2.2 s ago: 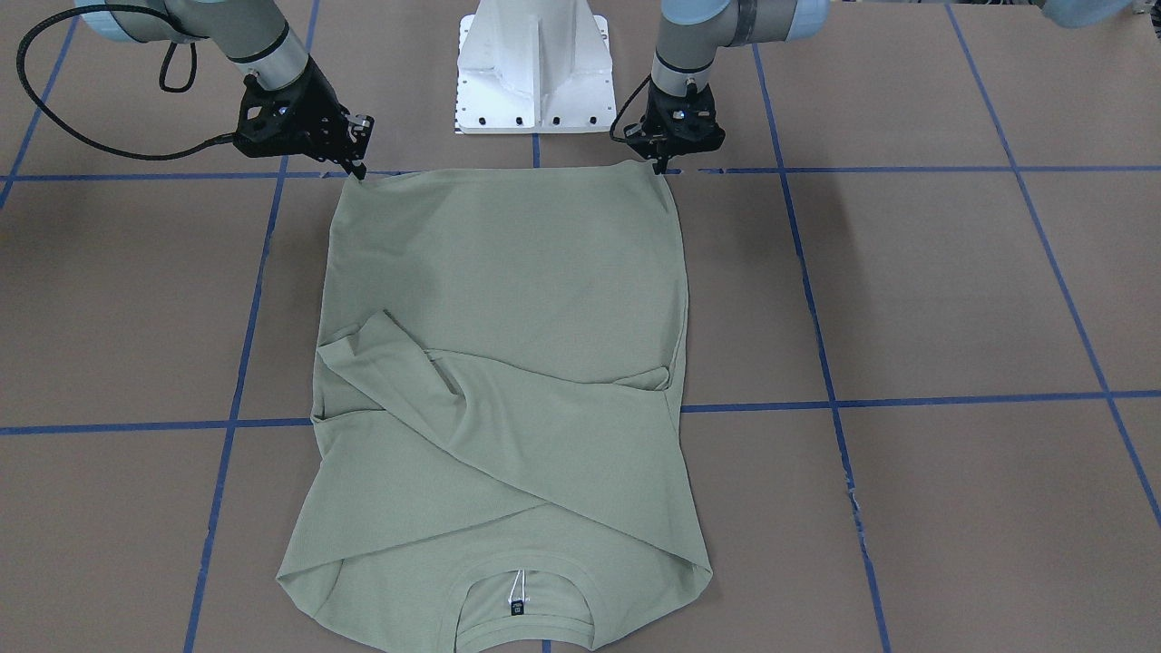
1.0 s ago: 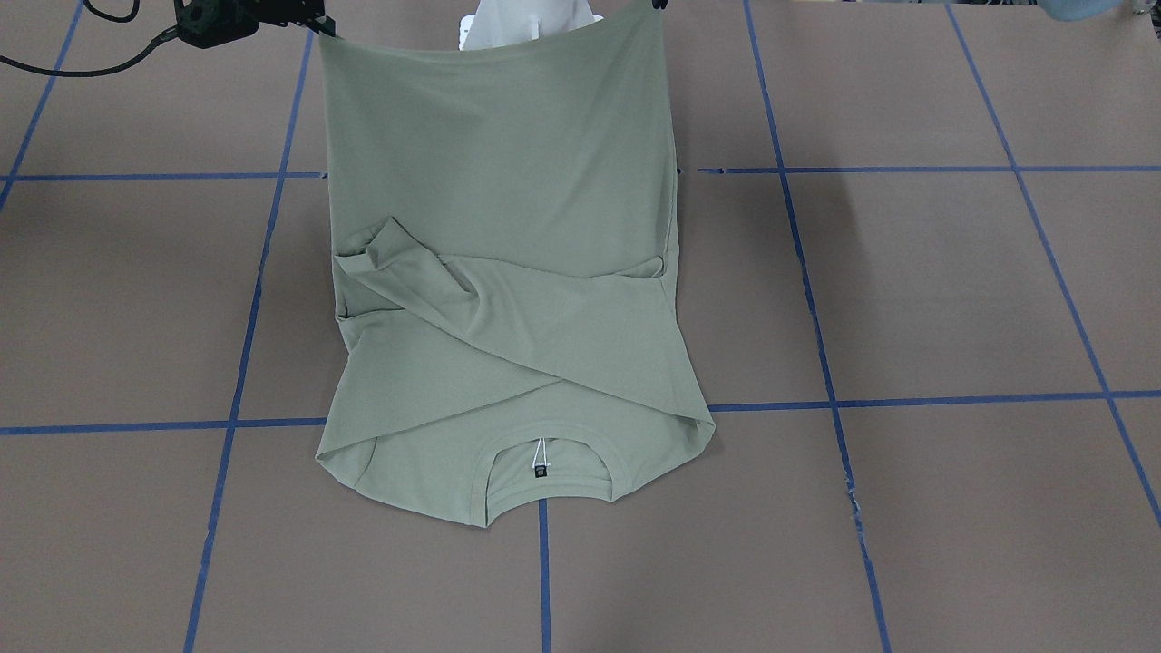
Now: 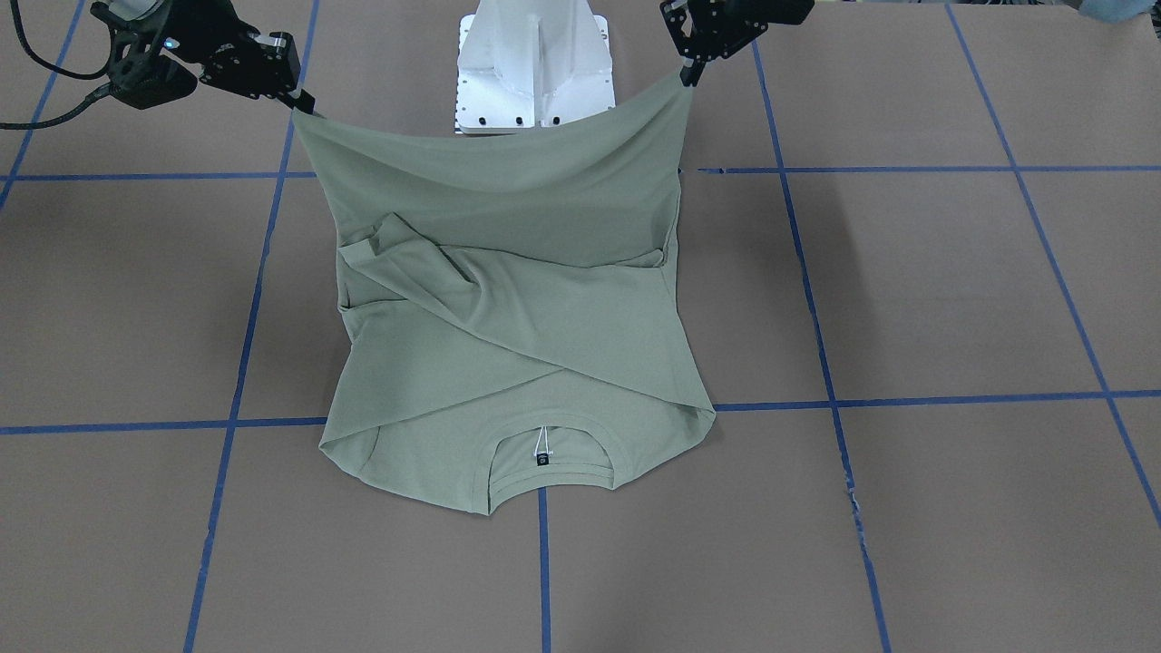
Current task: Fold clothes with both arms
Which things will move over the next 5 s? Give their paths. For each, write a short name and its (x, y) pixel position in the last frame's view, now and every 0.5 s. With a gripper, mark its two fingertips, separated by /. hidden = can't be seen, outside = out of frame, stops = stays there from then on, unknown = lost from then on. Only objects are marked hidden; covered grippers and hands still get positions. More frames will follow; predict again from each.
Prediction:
green long-sleeved shirt: (513, 308) (516, 330) (518, 353) (519, 363) stops
robot's left gripper: (695, 110)/(694, 110) (716, 196)/(715, 197) (733, 273)/(732, 274) (742, 326)/(741, 326) (743, 353)/(742, 353) (736, 373)/(735, 373) (740, 396)/(739, 396) (744, 397)/(732, 400) (760, 376)/(700, 389) (752, 363)/(689, 374) (748, 359)/(685, 369)
robot's right gripper: (311, 127)/(308, 127) (320, 205)/(317, 205) (314, 288)/(312, 288) (313, 357)/(310, 356) (306, 402)/(304, 401) (325, 425)/(322, 424) (336, 428)/(333, 428) (336, 431)/(328, 429) (344, 407)/(291, 404) (347, 288)/(288, 290) (370, 271)/(318, 273)

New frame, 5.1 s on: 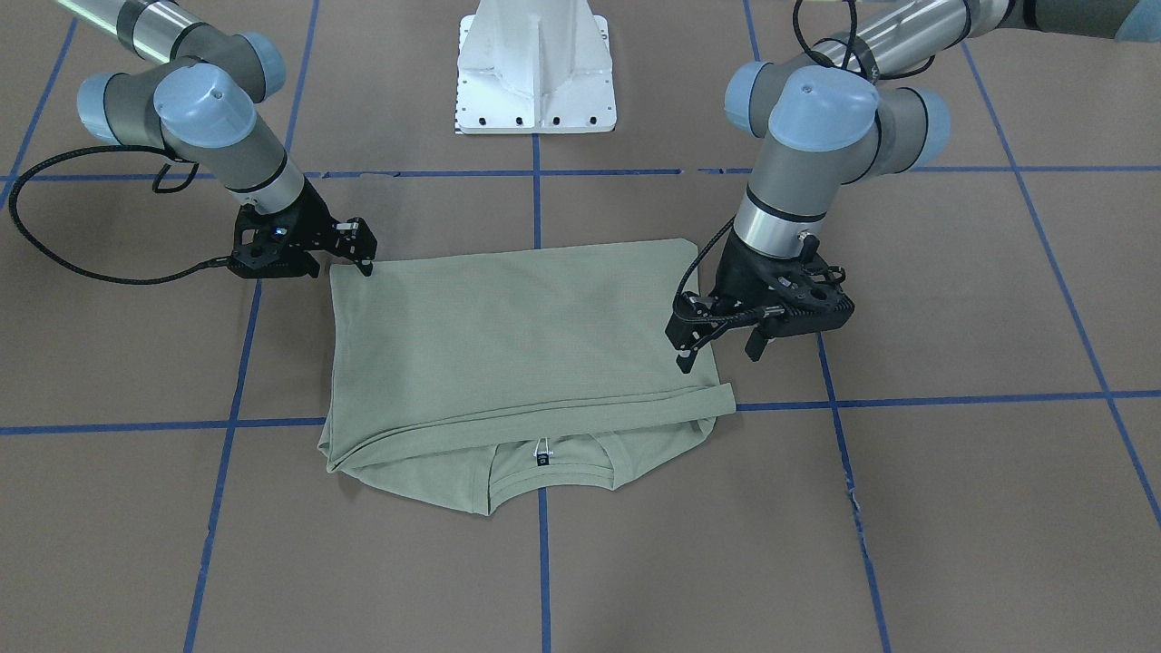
green long-sleeved shirt: (521, 366) (521, 366) (517, 363) (493, 342) (426, 291) (382, 255) (380, 249) (378, 242) stops
robot's left gripper: (748, 359)/(684, 369) (748, 358)/(685, 369) (752, 357)/(689, 367) (749, 354)/(686, 364) (745, 351)/(681, 360) (734, 341)/(670, 348) (713, 321)/(648, 325) (645, 265)/(585, 265) (597, 208)/(546, 218) (591, 200)/(546, 218) (583, 206)/(542, 224)
robot's right gripper: (370, 271)/(320, 273) (359, 276)/(334, 276) (347, 275)/(346, 275) (316, 225)/(315, 225) (264, 141)/(263, 141) (262, 84)/(260, 84) (290, 65)/(266, 65) (288, 108)/(236, 107) (277, 176)/(225, 177) (275, 191)/(223, 191) (271, 193)/(219, 193)

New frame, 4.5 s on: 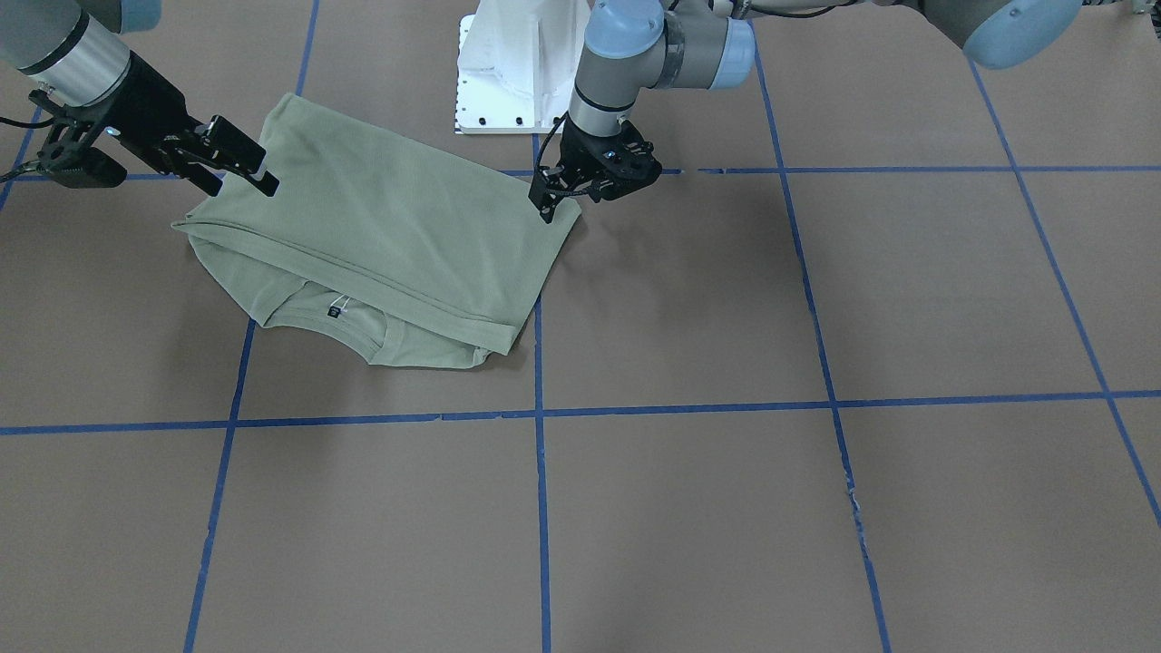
green long-sleeved shirt: (377, 239) (376, 239) (375, 239) (375, 239) (425, 279) (476, 318) (494, 348) (503, 374) (510, 392) stops
robot's left gripper: (591, 201)/(546, 218) (583, 206)/(542, 224) (562, 214)/(551, 218) (562, 225)/(561, 226) (603, 288)/(602, 289) (655, 369)/(653, 370) (632, 491)/(631, 492) (623, 540)/(610, 545) (649, 539)/(586, 555) (717, 449)/(649, 458) (736, 355)/(668, 356)
robot's right gripper: (275, 191)/(223, 191) (271, 193)/(219, 193) (268, 193)/(216, 194) (264, 195)/(212, 195) (258, 198)/(207, 198) (261, 198)/(210, 199) (262, 200)/(210, 201) (263, 201)/(212, 202) (293, 220)/(239, 221) (374, 243)/(310, 243) (464, 257)/(399, 261)

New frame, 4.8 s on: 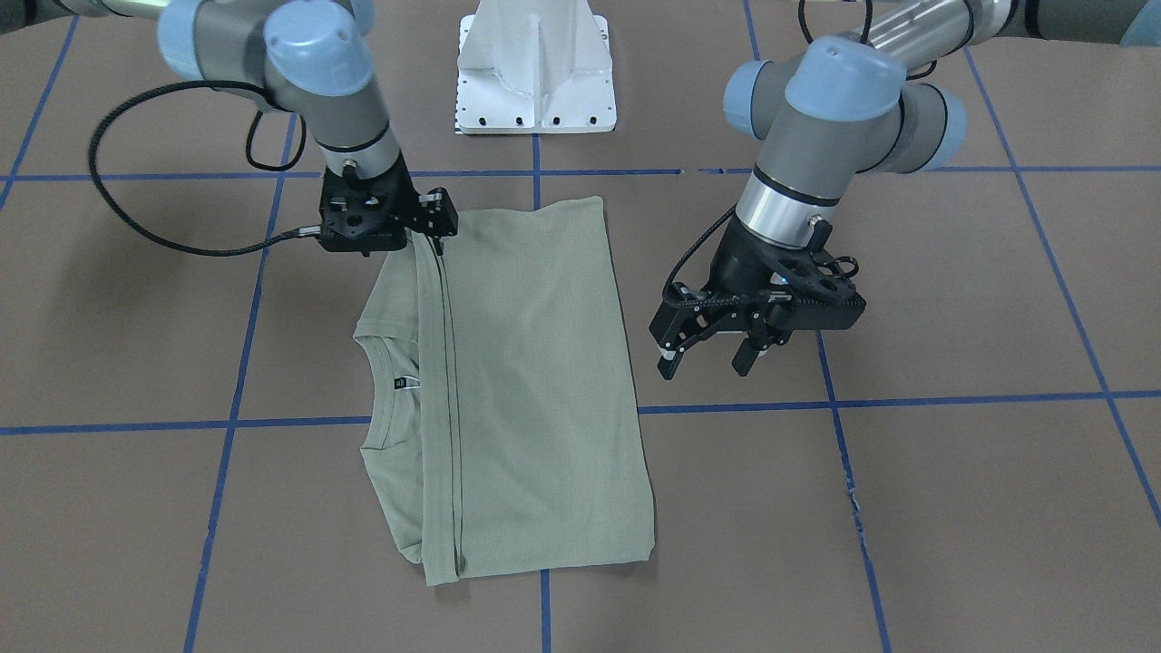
robot's left gripper: (735, 381)/(666, 384) (734, 344)/(667, 344) (725, 339)/(658, 339) (722, 339)/(656, 339) (720, 337)/(653, 336) (709, 334)/(644, 333) (693, 325)/(628, 325) (691, 326)/(627, 325) (692, 327)/(629, 325) (694, 337)/(632, 335) (690, 337)/(628, 334)
robot's right gripper: (435, 249)/(369, 251) (471, 257)/(408, 264) (457, 250)/(395, 256) (449, 246)/(389, 252) (438, 247)/(379, 253) (410, 254)/(349, 259) (367, 250)/(304, 256) (404, 272)/(337, 281) (465, 330)/(400, 341) (465, 351)/(400, 361) (443, 355)/(378, 365)

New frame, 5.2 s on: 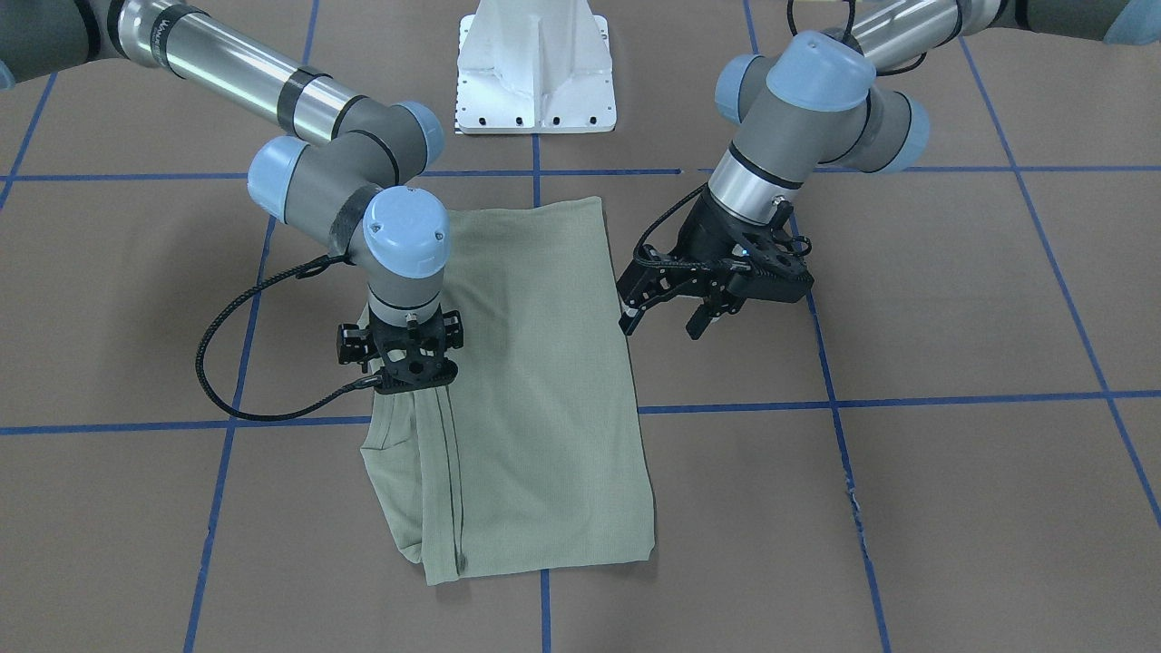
robot's right gripper: (434, 357)/(369, 367) (378, 378)/(309, 387) (377, 387)/(306, 399) (429, 419)/(357, 435) (443, 448)/(373, 464) (430, 455)/(360, 470) (374, 482)/(299, 499) (358, 494)/(281, 513) (435, 507)/(360, 531) (441, 512)/(368, 535) (419, 523)/(345, 545)

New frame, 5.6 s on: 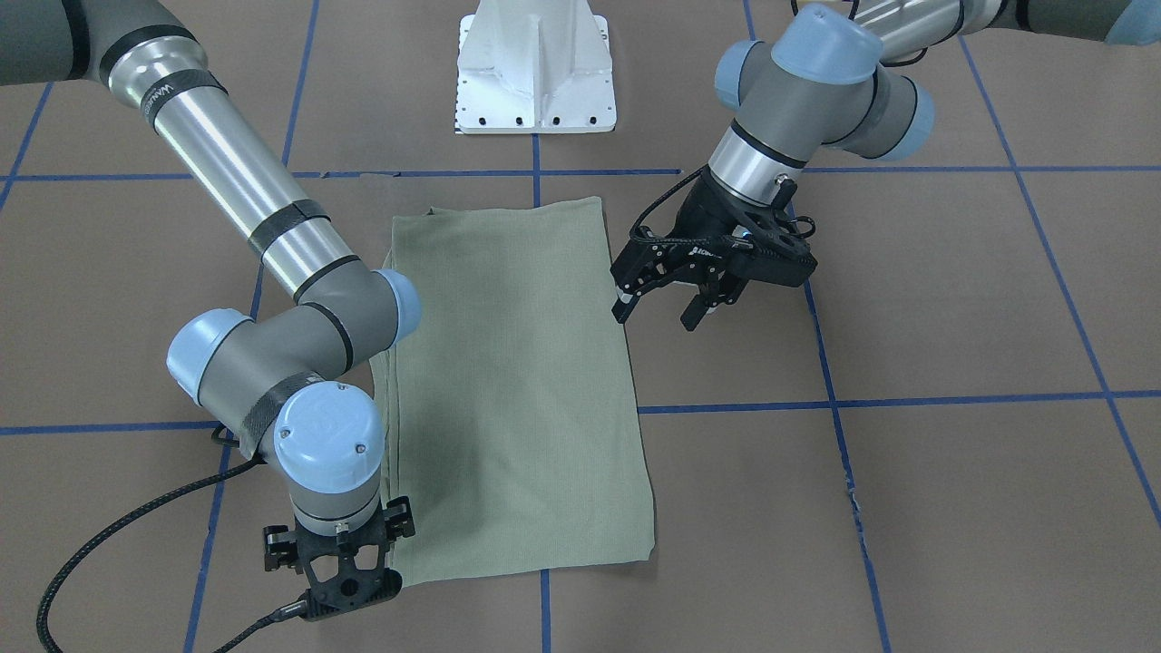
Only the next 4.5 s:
robot's left gripper: (683, 328)/(619, 320) (671, 314)/(609, 307) (647, 262)/(593, 265) (618, 213)/(568, 226) (596, 187)/(549, 201) (599, 190)/(555, 207) (607, 205)/(565, 223) (601, 207)/(565, 222) (593, 210)/(571, 219) (587, 212)/(576, 216)
robot's right gripper: (383, 544)/(305, 564) (398, 517)/(318, 539) (362, 422)/(283, 440) (312, 340)/(236, 353) (301, 320)/(224, 332) (310, 317)/(235, 329) stops

